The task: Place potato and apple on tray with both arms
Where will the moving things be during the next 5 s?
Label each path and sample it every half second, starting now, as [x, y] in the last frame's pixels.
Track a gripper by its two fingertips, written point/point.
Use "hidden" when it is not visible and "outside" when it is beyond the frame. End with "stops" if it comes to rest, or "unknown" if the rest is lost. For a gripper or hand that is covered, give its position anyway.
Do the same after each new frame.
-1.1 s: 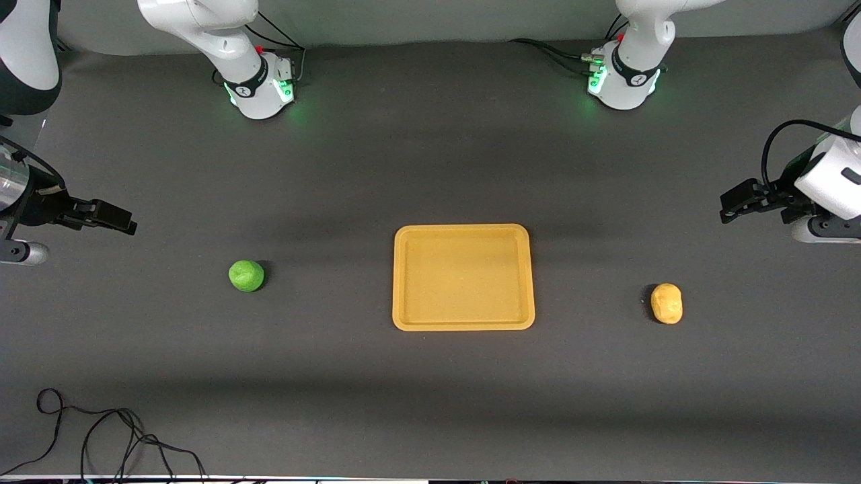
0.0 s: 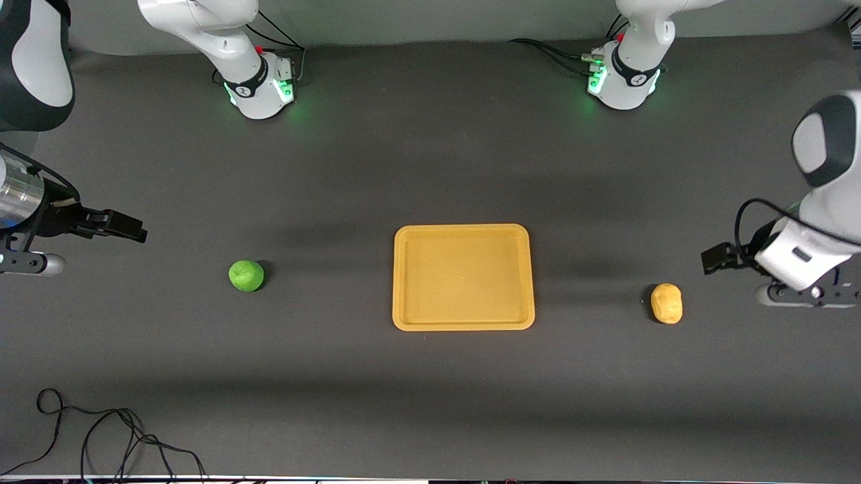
green apple: [246, 276] [246, 276] [246, 276] [246, 276] [242, 275] [239, 274] [280, 280] [321, 285] [371, 286] [429, 283] [443, 282]
yellow potato: [666, 304] [666, 304] [666, 304] [666, 304] [667, 302] [669, 297] hidden hidden hidden [506, 278] [506, 278]
robot's left gripper: [709, 270]/[760, 270] [671, 301]/[713, 302] [666, 302]/[706, 303] [648, 299]/[685, 301] [654, 303]/[678, 305] [633, 279]/[661, 278] [508, 260]/[534, 259] [500, 277]/[524, 276] [511, 282]/[550, 280] [632, 279]/[681, 278] [709, 249]/[765, 248]
robot's right gripper: [96, 233]/[144, 237] [161, 258]/[203, 259] [210, 263]/[246, 263] [220, 270]/[256, 268] [231, 276]/[258, 276] [213, 268]/[242, 270] [225, 271]/[255, 275] [280, 280]/[308, 287] [371, 274]/[398, 284] [429, 274]/[452, 284] [428, 274]/[457, 288]

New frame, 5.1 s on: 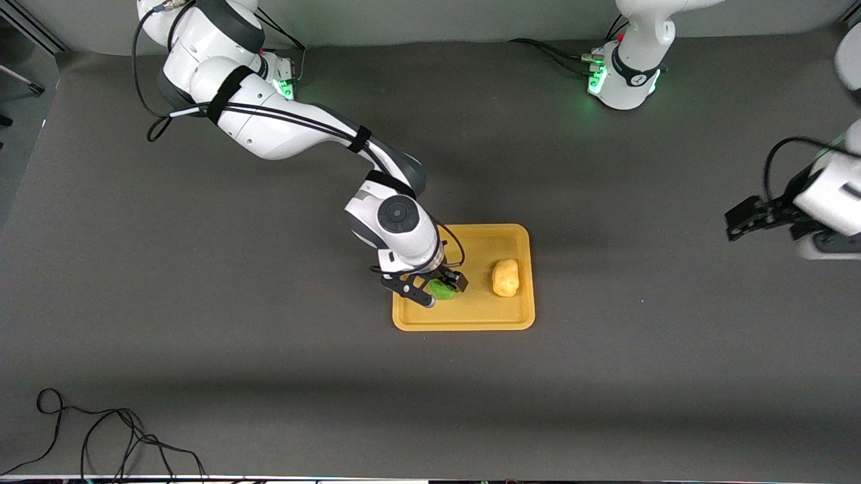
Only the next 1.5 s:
robot's right gripper: [427, 274]/[457, 289] [362, 266]/[401, 278] [237, 256]/[281, 267] [106, 245]/[151, 256]

